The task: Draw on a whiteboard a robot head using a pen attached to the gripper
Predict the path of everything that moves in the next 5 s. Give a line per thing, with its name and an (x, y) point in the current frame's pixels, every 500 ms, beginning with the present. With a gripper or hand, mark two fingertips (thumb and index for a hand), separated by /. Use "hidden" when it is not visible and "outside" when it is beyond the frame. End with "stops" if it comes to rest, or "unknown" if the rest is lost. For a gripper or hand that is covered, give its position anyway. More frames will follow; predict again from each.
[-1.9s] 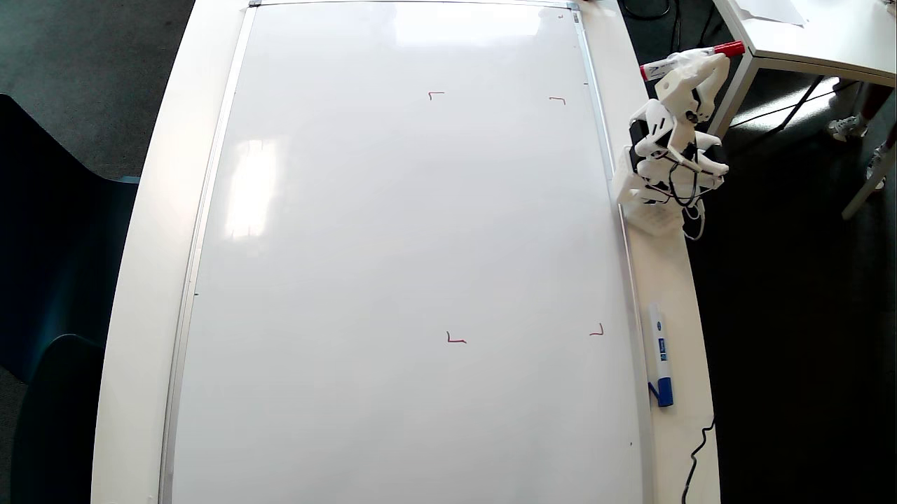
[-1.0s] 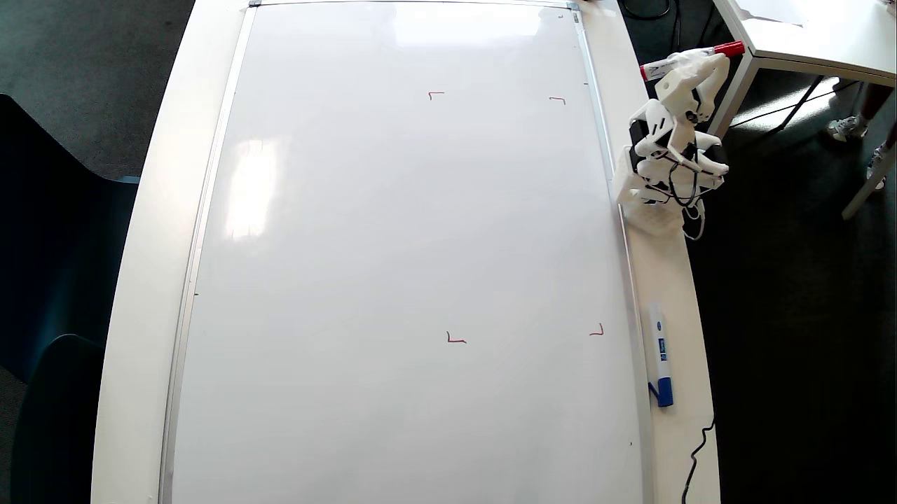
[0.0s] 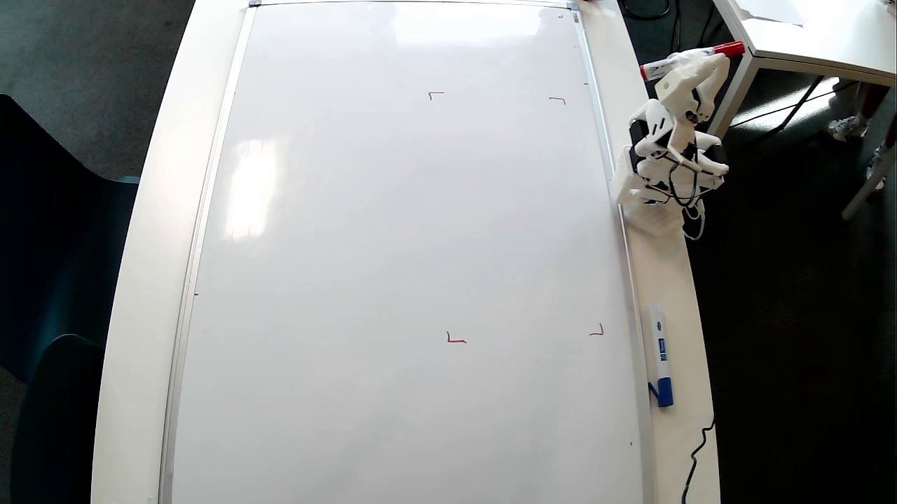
white marker with red tip: (685, 60) (685, 60) (685, 60) (685, 60) (685, 60) (688, 53) (632, 3) (526, 35) (503, 99) (480, 162) (465, 202)
red marker cap: (729, 49) (729, 49) (729, 49) (736, 48) (894, 281) hidden hidden hidden hidden hidden hidden
human hand: outside outside outside (740, 52)/(737, 41) outside (709, 503)/(687, 503) outside outside outside outside outside
gripper: (725, 55)/(725, 55) (725, 55)/(725, 55) (725, 55)/(725, 55) (725, 55)/(725, 55) (725, 55)/(725, 55) (725, 44)/(725, 44) outside (483, 49)/(483, 49) (446, 155)/(446, 155) (446, 215)/(446, 215) (442, 245)/(442, 245)

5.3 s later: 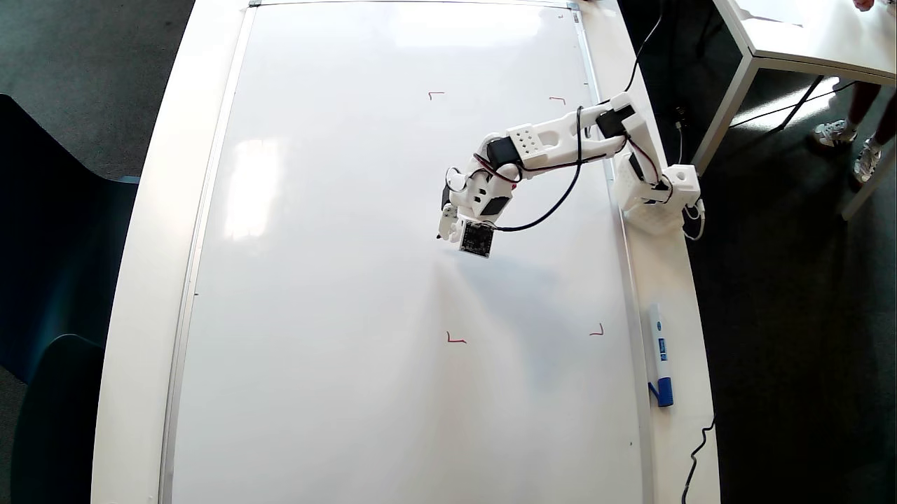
white marker with red tip: (462, 204) (465, 213) (467, 216) (479, 219) (500, 218) (526, 215) (550, 211) (553, 195) (550, 177) (551, 153) (556, 127)
gripper: (441, 243)/(441, 243) (443, 250)/(443, 250) (444, 256)/(444, 256) (461, 258)/(461, 258) (484, 254)/(484, 254) (509, 249)/(509, 249) (530, 245)/(530, 245) (536, 239)/(536, 239) (529, 211)/(529, 211) (527, 183)/(527, 183) (534, 154)/(534, 154)

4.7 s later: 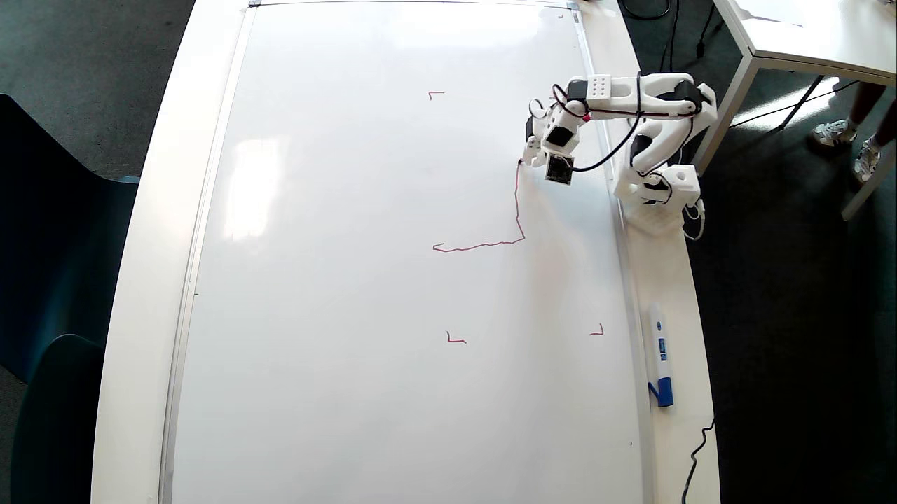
white marker with red tip: (552, 141) (559, 118) (542, 110) (525, 103) (507, 95) (485, 97) (469, 106) (458, 123) (457, 145) (458, 171) (461, 192)
gripper: (529, 170)/(529, 170) (537, 146)/(537, 146) (531, 130)/(531, 130) (515, 125)/(515, 125) (485, 122)/(485, 122) (459, 124)/(459, 124) (442, 126)/(442, 126) (432, 150)/(432, 150) (431, 174)/(431, 174) (430, 200)/(430, 200) (434, 227)/(434, 227)

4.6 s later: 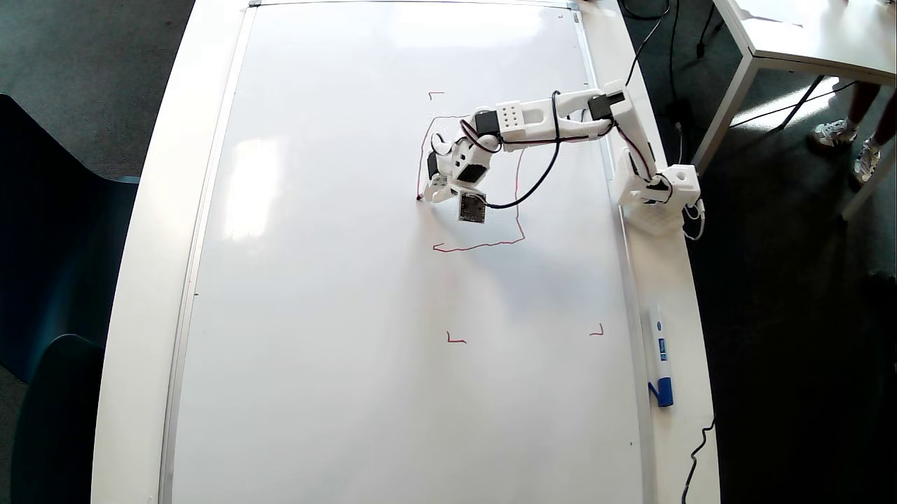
white marker with red tip: (458, 176) (462, 195) (466, 215) (472, 218) (476, 213) (477, 201) (477, 194) (474, 190) (470, 174) (478, 168) (486, 169)
gripper: (430, 206)/(430, 206) (435, 233)/(435, 233) (440, 249)/(440, 249) (443, 256)/(443, 256) (447, 231)/(447, 231) (457, 220)/(457, 220) (455, 225)/(455, 225) (449, 222)/(449, 222) (446, 200)/(446, 200) (449, 196)/(449, 196) (467, 195)/(467, 195)

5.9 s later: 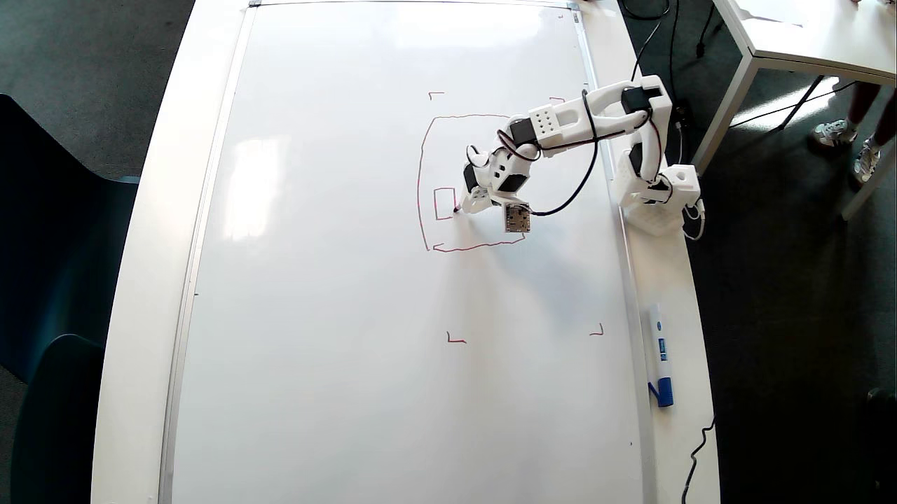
white marker with red tip: (493, 188) (491, 189) (495, 168) (489, 158) (483, 148) (482, 142) (487, 144) (492, 147) (495, 133) (496, 122) (484, 122)
gripper: (468, 217)/(468, 217) (464, 219)/(464, 219) (460, 199)/(460, 199) (471, 152)/(471, 152) (462, 159)/(462, 159) (445, 171)/(445, 171) (458, 175)/(458, 175) (468, 176)/(468, 176) (470, 160)/(470, 160) (469, 147)/(469, 147) (454, 145)/(454, 145)

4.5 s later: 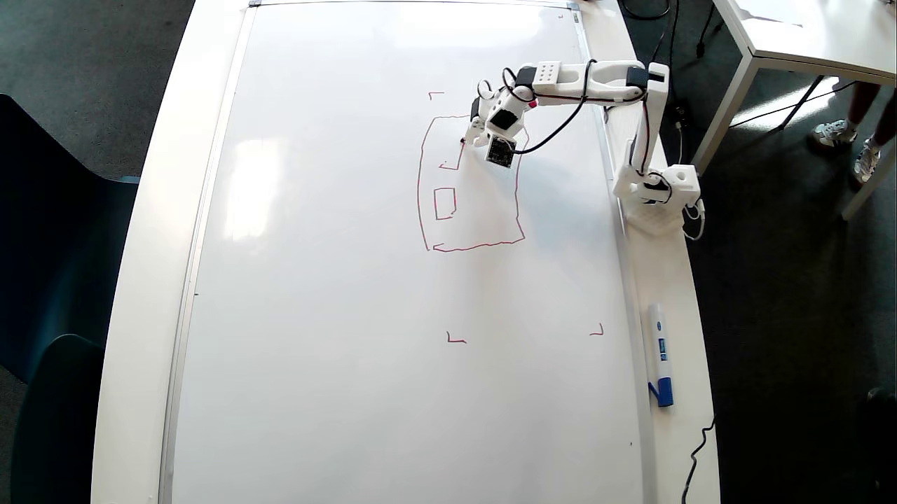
white marker with red tip: (496, 122) (484, 122) (478, 133) (478, 144) (478, 127) (496, 145) (514, 162) (517, 166) (508, 168) (505, 158) (510, 153)
gripper: (469, 147)/(469, 147) (454, 145)/(454, 145) (449, 157)/(449, 157) (447, 169)/(447, 169) (443, 151)/(443, 151) (481, 182)/(481, 182) (488, 194)/(488, 194) (488, 196)/(488, 196) (477, 196)/(477, 196) (474, 183)/(474, 183) (480, 181)/(480, 181)

